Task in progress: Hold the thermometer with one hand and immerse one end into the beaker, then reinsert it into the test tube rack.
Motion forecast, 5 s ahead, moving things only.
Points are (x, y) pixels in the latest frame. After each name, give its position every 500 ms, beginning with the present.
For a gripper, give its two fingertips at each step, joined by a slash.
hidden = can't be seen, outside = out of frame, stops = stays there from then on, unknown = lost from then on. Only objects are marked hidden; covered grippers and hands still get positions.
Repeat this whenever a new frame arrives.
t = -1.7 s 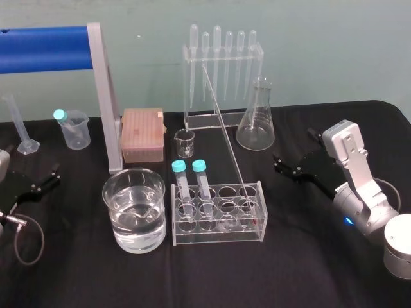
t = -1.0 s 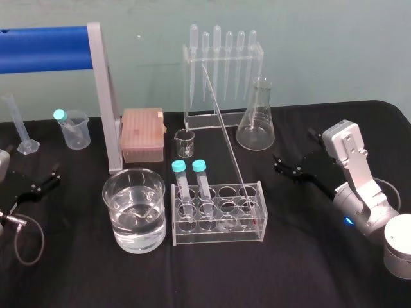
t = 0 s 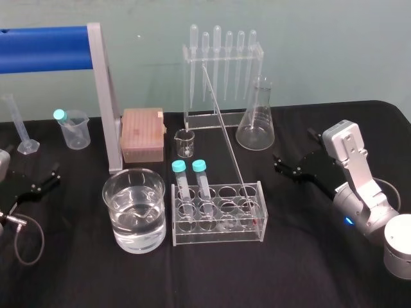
robot's right gripper: (274, 151)/(307, 132) (281, 142)/(315, 123) (272, 77)/(311, 59) (220, 55)/(258, 37) (195, 77)/(230, 63) (190, 98)/(224, 84) (192, 103)/(225, 90) (190, 106)/(222, 93) (190, 106)/(223, 93) (193, 104)/(219, 94) (201, 102)/(212, 97)

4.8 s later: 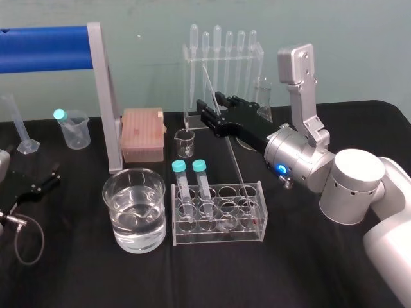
glass thermometer with red tip: (229, 144) (230, 144) (231, 144) (232, 128) (238, 85) (226, 57) (192, 51) (157, 53) (130, 67) (108, 97) (107, 112)
robot's right gripper: (198, 102)/(214, 96) (207, 101)/(210, 100) (207, 101)/(210, 100) (211, 81)/(214, 80) (223, 30)/(225, 29) outside outside outside (102, 7)/(104, 5) (76, 46)/(78, 45) (76, 71)/(78, 69)

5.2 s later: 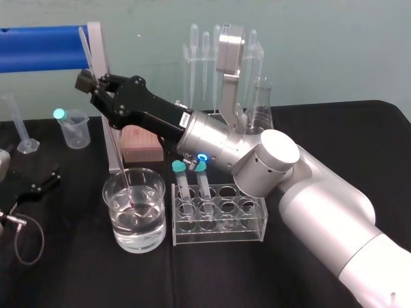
glass thermometer with red tip: (107, 119) (110, 127) (112, 135) stops
robot's right gripper: (77, 79)/(79, 76) (78, 91)/(80, 89) (82, 101)/(84, 98) stops

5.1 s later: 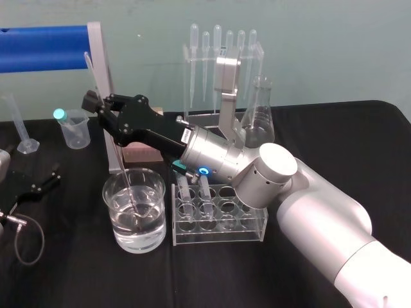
glass thermometer with red tip: (112, 137) (112, 137) (112, 137) (112, 137) (112, 137) (112, 137) (112, 137) (112, 137) (112, 136) (116, 120) (142, 69)
robot's right gripper: (83, 99)/(85, 97) (84, 99)/(85, 97) (83, 99)/(85, 97) (83, 99)/(85, 97) (84, 99)/(85, 97) (84, 99)/(85, 97) (84, 99)/(85, 97) (84, 99)/(85, 97) (84, 99)/(85, 97) (88, 78)/(89, 76) (118, 12)/(120, 9)

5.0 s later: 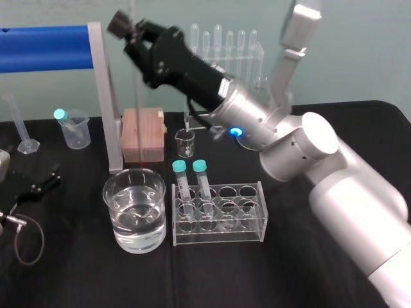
glass thermometer with red tip: (136, 69) (224, 64) (262, 82) (256, 102) (245, 114) (236, 126) (235, 134) (234, 138) (234, 140) (234, 139) (230, 142)
robot's right gripper: (111, 19)/(113, 17) outside (257, 34)/(260, 33) (243, 58)/(246, 57) (231, 72)/(234, 71) (217, 83)/(220, 81) (217, 90)/(219, 89) (215, 95)/(218, 94) (215, 97)/(217, 96) (213, 97)/(218, 94) (205, 99)/(223, 89)

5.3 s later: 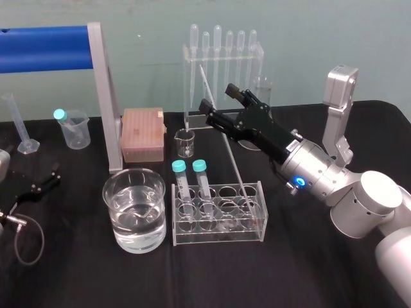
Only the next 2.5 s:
robot's right gripper: (201, 101)/(226, 87) (217, 86)/(248, 72) (288, 92)/(326, 88) (285, 129)/(320, 126) (287, 127)/(322, 124) (287, 126)/(323, 123)

